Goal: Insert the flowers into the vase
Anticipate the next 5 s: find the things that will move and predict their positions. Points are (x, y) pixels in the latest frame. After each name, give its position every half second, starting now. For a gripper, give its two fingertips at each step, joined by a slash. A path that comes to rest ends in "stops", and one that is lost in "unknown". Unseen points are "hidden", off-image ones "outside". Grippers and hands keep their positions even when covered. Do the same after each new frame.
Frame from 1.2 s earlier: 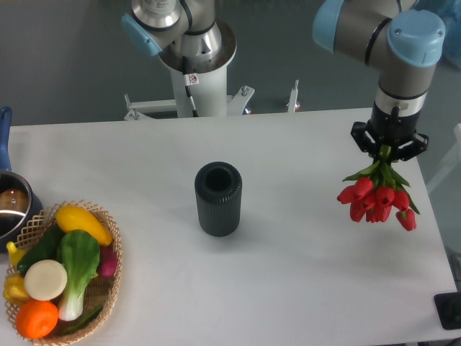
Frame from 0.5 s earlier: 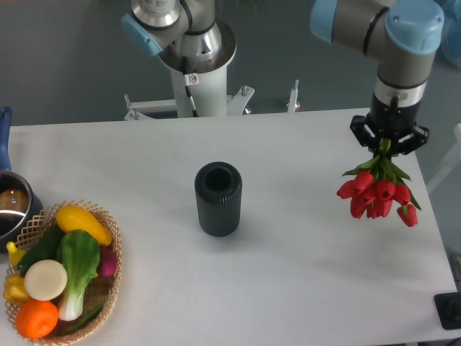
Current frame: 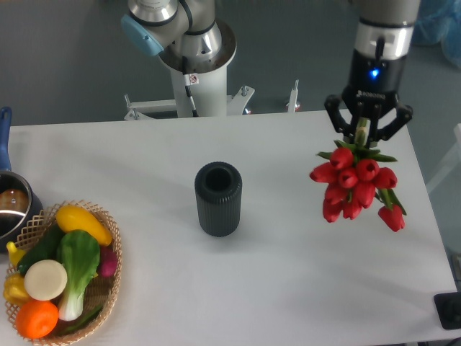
red tulip bouquet: (358, 178) (326, 173) (277, 145) (240, 125) (237, 131) (236, 141) (241, 151) (232, 161) (225, 167) (224, 171) (222, 172)
gripper: (360, 154)/(360, 154) (318, 154)/(318, 154) (262, 148)/(262, 148) (232, 131)/(232, 131) (232, 141)/(232, 141) (230, 151)/(229, 151) (237, 159)/(234, 157) (229, 172)/(223, 167) (239, 179)/(213, 159) (249, 179)/(213, 152) (269, 162)/(230, 140)

